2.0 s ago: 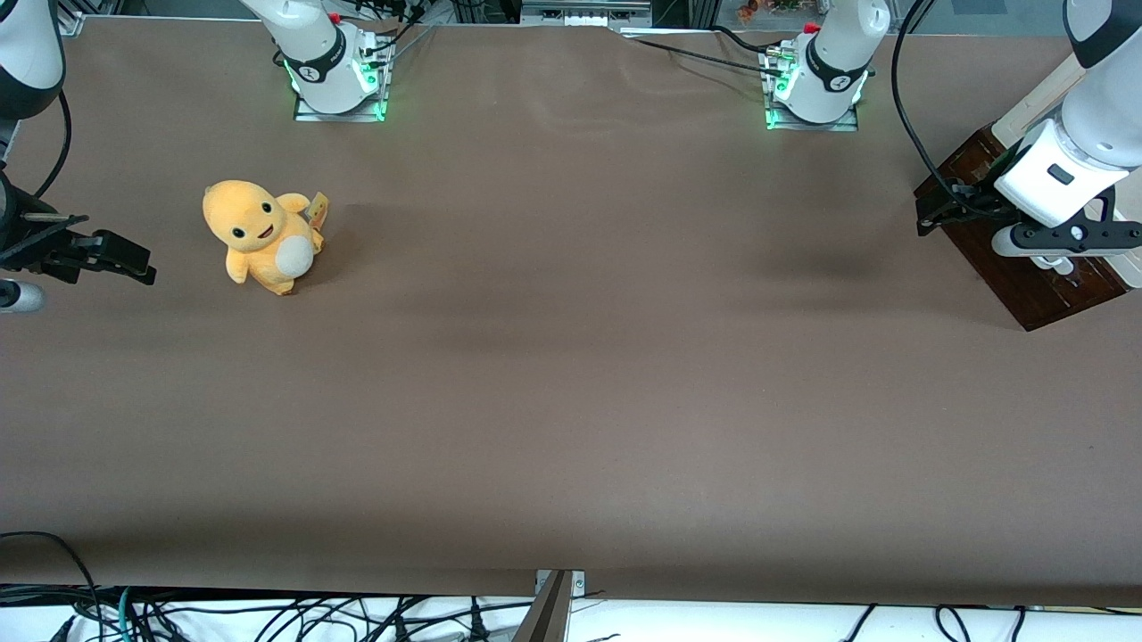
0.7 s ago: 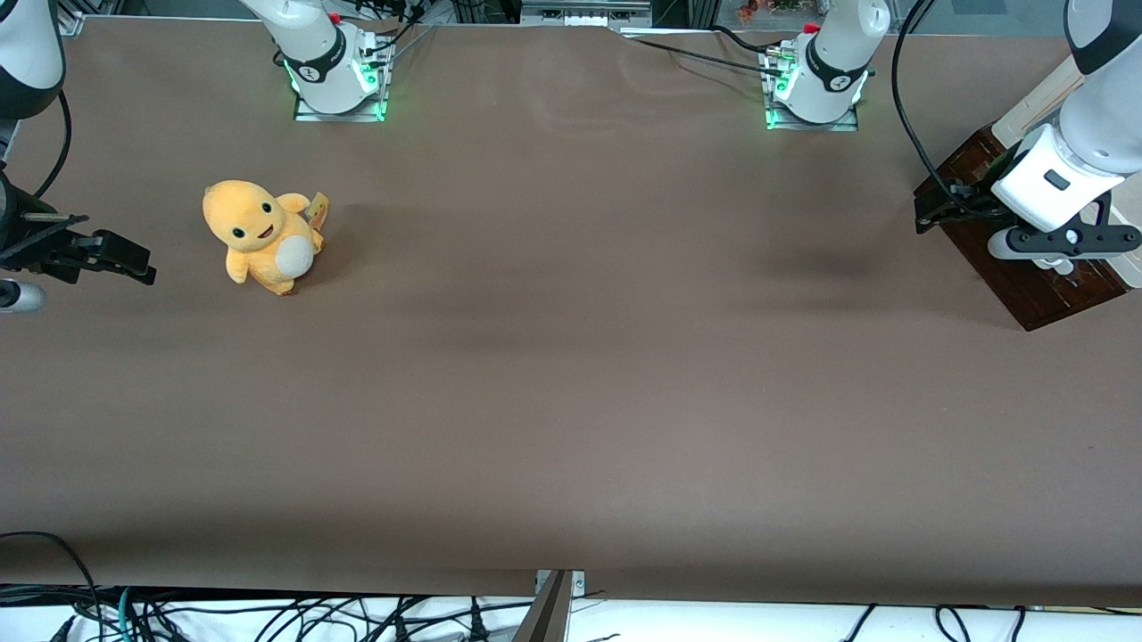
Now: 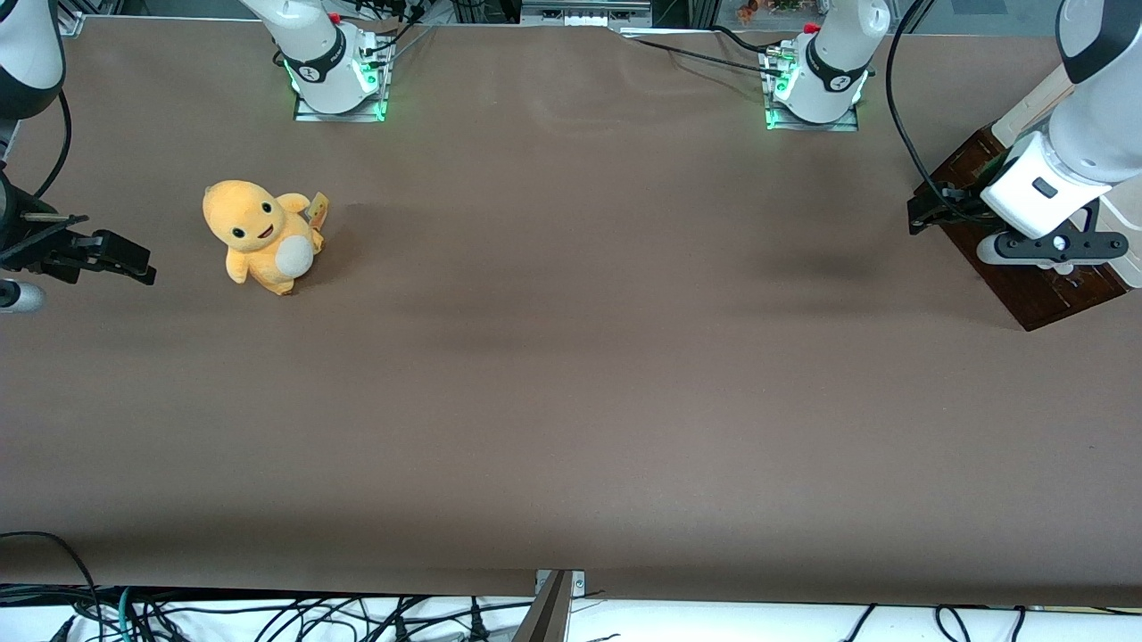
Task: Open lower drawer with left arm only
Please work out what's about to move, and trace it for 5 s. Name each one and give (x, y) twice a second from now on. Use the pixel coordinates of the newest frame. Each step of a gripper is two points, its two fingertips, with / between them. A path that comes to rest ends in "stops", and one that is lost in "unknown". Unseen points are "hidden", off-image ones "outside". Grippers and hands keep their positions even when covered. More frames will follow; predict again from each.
gripper: (914, 228)/(983, 227) (923, 211)/(997, 199) (909, 218)/(973, 196) (889, 241)/(934, 217) (943, 230)/(980, 211) (981, 229)/(1021, 211) (993, 224)/(1029, 207) (1007, 222)/(1034, 209) (1013, 220)/(1031, 211) (1016, 220)/(1024, 215) (1014, 221)/(1022, 216)

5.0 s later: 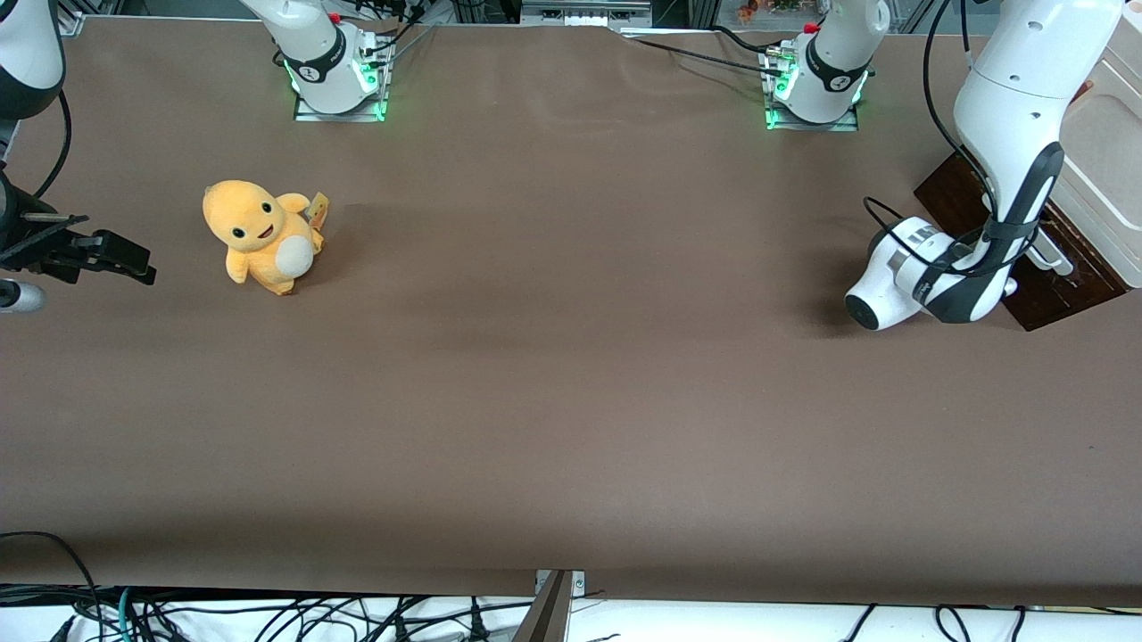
wooden drawer with metal handle: (1078, 205) (1070, 209) (1063, 213) (1057, 217) (1054, 219) (1045, 223) (1034, 228) stops
gripper: (1014, 221)/(1022, 216) (1006, 226)/(1014, 221) (999, 232)/(1007, 227) (993, 235)/(1001, 230) (992, 235)/(1000, 231) (975, 242)/(983, 237) (962, 244)/(976, 237) (942, 254)/(983, 237) (924, 260)/(979, 245) (911, 252)/(980, 240) (936, 248)/(1006, 248)

